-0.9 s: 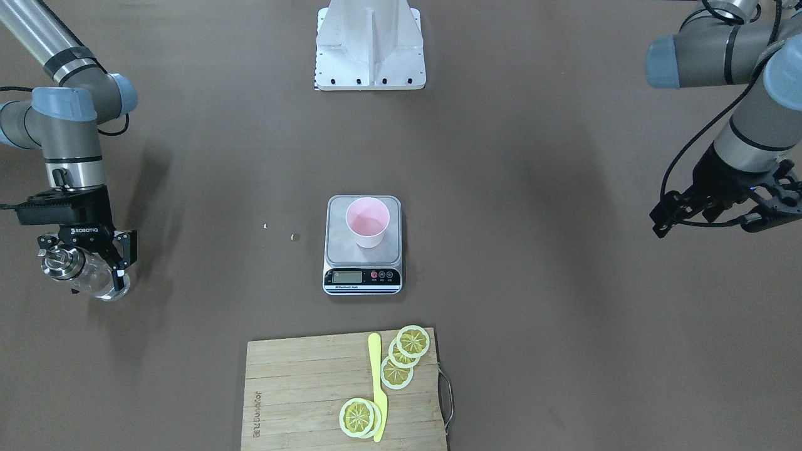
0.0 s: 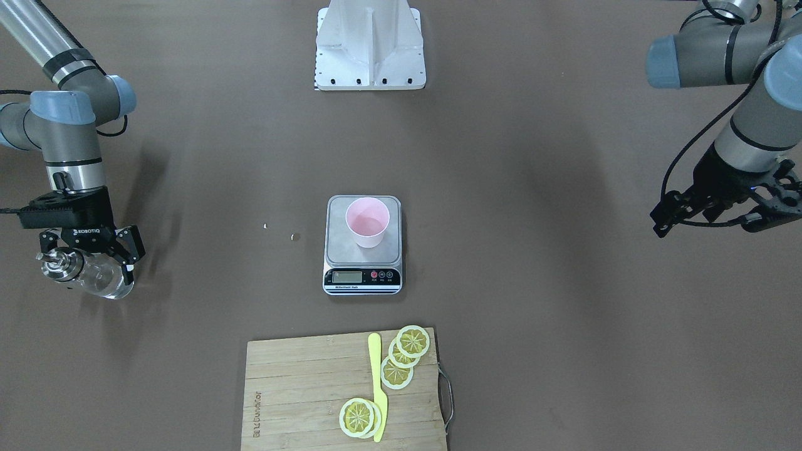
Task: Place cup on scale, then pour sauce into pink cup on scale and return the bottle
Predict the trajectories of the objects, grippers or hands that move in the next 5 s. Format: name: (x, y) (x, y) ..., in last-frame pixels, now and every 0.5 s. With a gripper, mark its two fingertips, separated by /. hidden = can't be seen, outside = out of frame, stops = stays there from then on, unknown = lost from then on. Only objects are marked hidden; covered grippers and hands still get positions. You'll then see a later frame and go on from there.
robot's left gripper: (706, 218)/(659, 232) (708, 218)/(661, 232) (708, 218)/(662, 232) (708, 218)/(662, 231) (708, 217)/(661, 230) (723, 213)/(674, 225) outside/(770, 203) outside outside outside outside
robot's right gripper: (126, 285)/(77, 288) (122, 265)/(71, 270) (101, 230)/(50, 235) (76, 181)/(28, 188) outside outside outside outside outside outside outside

